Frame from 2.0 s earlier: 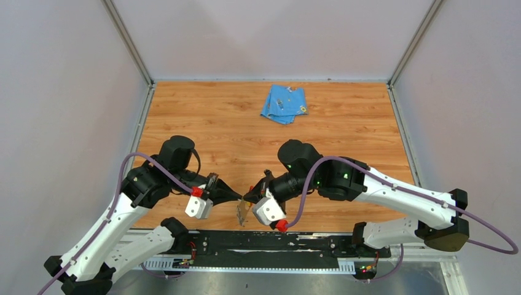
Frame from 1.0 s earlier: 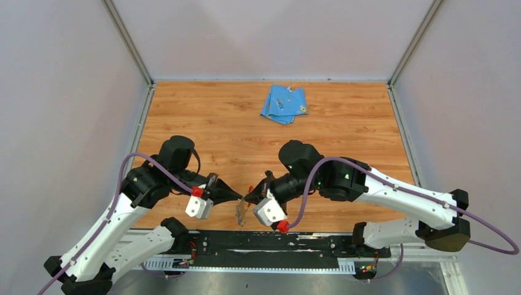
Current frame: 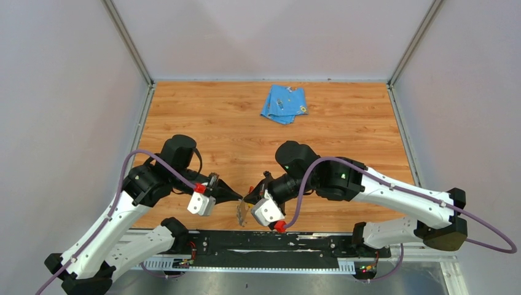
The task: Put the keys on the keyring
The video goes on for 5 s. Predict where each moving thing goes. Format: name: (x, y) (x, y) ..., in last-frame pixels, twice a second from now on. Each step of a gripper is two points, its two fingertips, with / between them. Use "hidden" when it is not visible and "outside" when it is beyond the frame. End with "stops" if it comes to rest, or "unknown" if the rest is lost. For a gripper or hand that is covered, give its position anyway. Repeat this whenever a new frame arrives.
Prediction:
metal keyring holder with red handle: (243, 209) (242, 209) (241, 209) (241, 206) (242, 203) (243, 198) (246, 191) (251, 185) (248, 191) stops
key with yellow tag: (247, 203) hidden hidden hidden hidden hidden hidden hidden (248, 179) stops
robot's left gripper: (242, 199)/(242, 199) (242, 199)/(242, 199) (241, 199)/(241, 199) (240, 199)/(240, 199) (242, 192)/(242, 192) (243, 182)/(243, 182) (248, 166)/(248, 166) (249, 169)/(249, 169) (247, 178)/(247, 178) stops
robot's right gripper: (244, 201)/(244, 201) (240, 199)/(240, 199) (238, 198)/(238, 198) (236, 195)/(236, 193) (237, 187)/(236, 184) (237, 175)/(236, 171) (237, 160)/(236, 156) (238, 164)/(237, 159) (238, 173)/(235, 168) (240, 176)/(237, 170) (242, 176)/(239, 170)

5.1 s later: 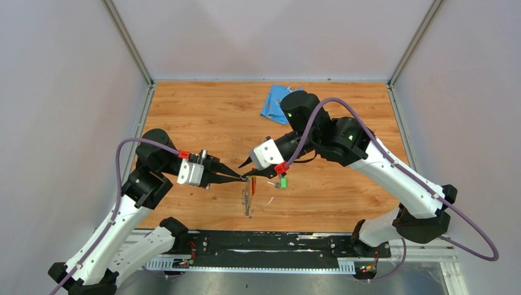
metal keyring holder with red handle: (248, 194) (249, 192) (249, 192) (249, 193) (247, 191) (242, 185) (224, 168) (211, 153) (225, 178) (235, 189) (233, 178)
key with yellow tag: (249, 180) (250, 180) (252, 181) (248, 183) (230, 188) (216, 190) (212, 188) stops
robot's left gripper: (247, 179)/(247, 179) (247, 179)/(247, 179) (246, 179)/(246, 179) (246, 178)/(246, 178) (247, 176)/(247, 176) (245, 168)/(245, 168) (223, 155)/(223, 155) (214, 147)/(214, 147) (220, 159)/(220, 159) (227, 172)/(227, 172) (228, 176)/(228, 176)
robot's right gripper: (242, 176)/(239, 170) (244, 177)/(240, 170) (247, 178)/(243, 172) (244, 175)/(244, 175) (248, 162)/(248, 162) (260, 157)/(260, 147) (262, 181)/(264, 168) (220, 187)/(220, 176) (246, 166)/(247, 152) (237, 173)/(236, 163) (230, 176)/(228, 168)

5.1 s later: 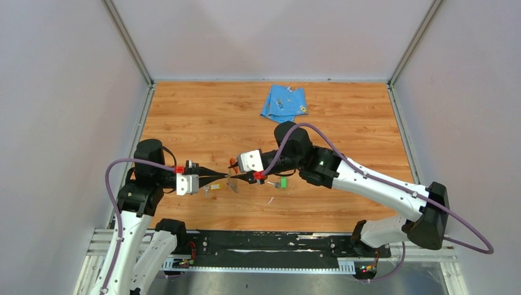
metal keyring holder with red handle: (233, 176) (230, 178) (228, 191) (233, 192) (232, 180) (232, 182) (233, 183) (229, 178) (233, 172) (233, 173) (234, 177)
robot's left gripper: (228, 176)/(228, 176) (228, 176)/(228, 176) (228, 174)/(228, 178) (228, 177)/(228, 182) (227, 173)/(227, 179) (227, 170)/(227, 172) (227, 167)/(227, 167) (227, 165)/(227, 165) (229, 159)/(229, 159) stops
robot's right gripper: (230, 177)/(228, 169) (228, 177)/(227, 172) (227, 173)/(227, 173) (227, 174)/(227, 174) (227, 176)/(227, 176) (227, 173)/(227, 173) (227, 170)/(227, 169) (244, 155)/(245, 145) (253, 155)/(254, 145) (234, 158)/(234, 149) (233, 162)/(233, 154)

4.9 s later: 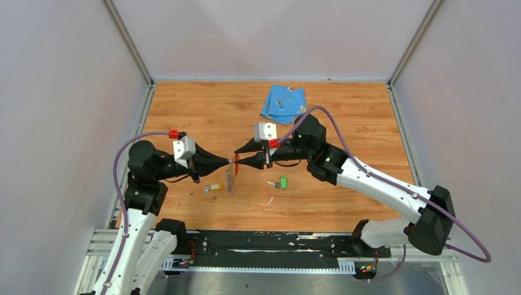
metal keyring holder with red handle: (233, 174) (239, 193) (250, 198) (250, 198) (250, 198) (249, 198) (248, 197) (253, 192) (267, 206) stops
robot's left gripper: (229, 161)/(229, 161) (229, 161)/(229, 161) (228, 166)/(229, 170) (228, 170)/(229, 177) (228, 171)/(229, 178) (228, 171)/(229, 178) (228, 171)/(229, 179) (234, 172)/(234, 182) (239, 169)/(238, 180) (238, 175)/(237, 190) (233, 181)/(233, 196)
robot's right gripper: (234, 162)/(234, 153) (234, 166)/(234, 156) (252, 178)/(254, 169) (274, 211)/(278, 206) (268, 223)/(273, 219) (265, 213)/(270, 209) (267, 209)/(267, 209) (255, 176)/(255, 176) (247, 170)/(247, 170) (262, 195)/(263, 188) (251, 187)/(252, 180)

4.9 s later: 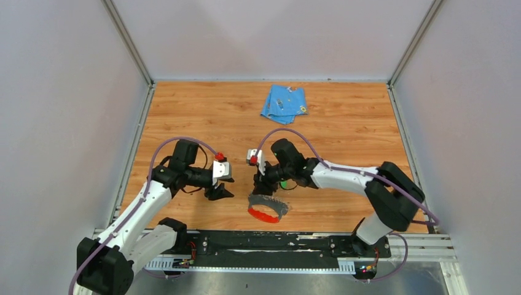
metal keyring holder with red handle: (267, 208) (267, 208) (267, 208) (267, 208) (267, 208) (263, 203) (251, 165) (256, 169) (257, 182) (259, 177) (266, 165)
robot's left gripper: (234, 182)/(234, 195) (239, 183)/(240, 195) (246, 190)/(250, 196) (249, 189)/(254, 193) (249, 192)/(252, 195) (251, 190)/(251, 190) (260, 155)/(260, 155) (259, 159)/(259, 159) (259, 161)/(259, 161) (261, 157)/(261, 157) (260, 154)/(260, 154)
robot's right gripper: (253, 193)/(254, 185) (261, 175)/(265, 167) (277, 169)/(283, 162) (280, 168)/(287, 160) (282, 166)/(288, 159) (282, 166)/(287, 161) (283, 154)/(286, 148) (282, 157)/(284, 148) (274, 165)/(275, 155) (266, 164)/(266, 154) (265, 161)/(268, 147)

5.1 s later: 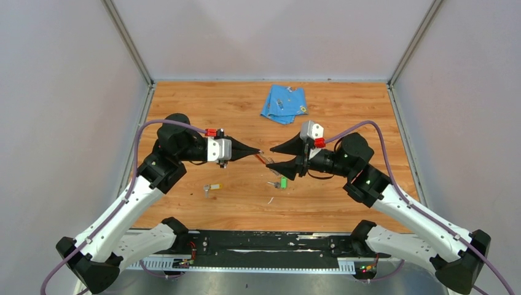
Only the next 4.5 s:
metal keyring holder with red handle: (268, 162) (268, 159) (268, 157) (268, 154) (267, 151) (267, 148) (269, 151) (269, 170) (266, 185) (266, 185)
robot's left gripper: (260, 152)/(260, 152) (259, 146)/(259, 146) (259, 144)/(259, 144) (259, 145)/(259, 145) (257, 141)/(257, 141) (255, 137)/(255, 137) (253, 141)/(254, 149) (245, 141)/(244, 148) (247, 159)/(247, 161) (247, 161)/(247, 163)
robot's right gripper: (266, 164)/(269, 150) (256, 166)/(258, 159) (262, 156)/(262, 156) (265, 157)/(265, 157) (269, 152)/(269, 152) (264, 153)/(267, 150) (269, 155)/(269, 154) (270, 171)/(271, 170) (268, 182)/(267, 181) (267, 181)/(267, 180)

